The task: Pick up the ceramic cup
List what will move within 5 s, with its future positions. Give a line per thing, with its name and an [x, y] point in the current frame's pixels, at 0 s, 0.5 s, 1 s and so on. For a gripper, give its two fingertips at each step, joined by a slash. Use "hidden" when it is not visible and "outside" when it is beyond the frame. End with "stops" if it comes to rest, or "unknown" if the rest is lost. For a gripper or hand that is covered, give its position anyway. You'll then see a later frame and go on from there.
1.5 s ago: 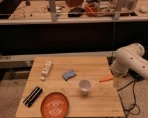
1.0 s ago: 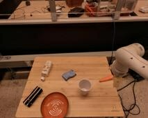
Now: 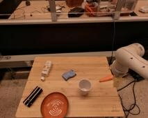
robot's right gripper: [115, 87]/[111, 70] [108, 89]/[103, 72] [106, 93]/[101, 75] [101, 95]/[94, 78] [98, 96]/[91, 79] [97, 97]/[88, 81] [96, 98]/[86, 82] [95, 99]/[85, 83] [96, 99]/[85, 83] [96, 98]/[85, 82] [96, 98]/[86, 82]

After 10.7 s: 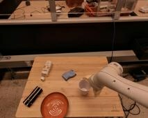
robot's right gripper: [95, 95]/[84, 80] [95, 95]/[84, 79] [95, 95]/[84, 80] [95, 95]/[84, 80] [95, 95]/[84, 80] [95, 95]/[84, 80] [95, 94]/[83, 80] [95, 94]/[83, 80] [95, 94]/[83, 80] [96, 95]/[83, 81] [96, 95]/[83, 83]

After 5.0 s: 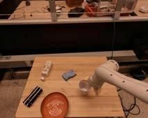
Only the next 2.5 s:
robot's right gripper: [96, 95]/[83, 83] [96, 96]/[83, 84] [96, 96]/[83, 84] [97, 97]/[83, 85] [97, 97]/[83, 86] [98, 98]/[83, 87]

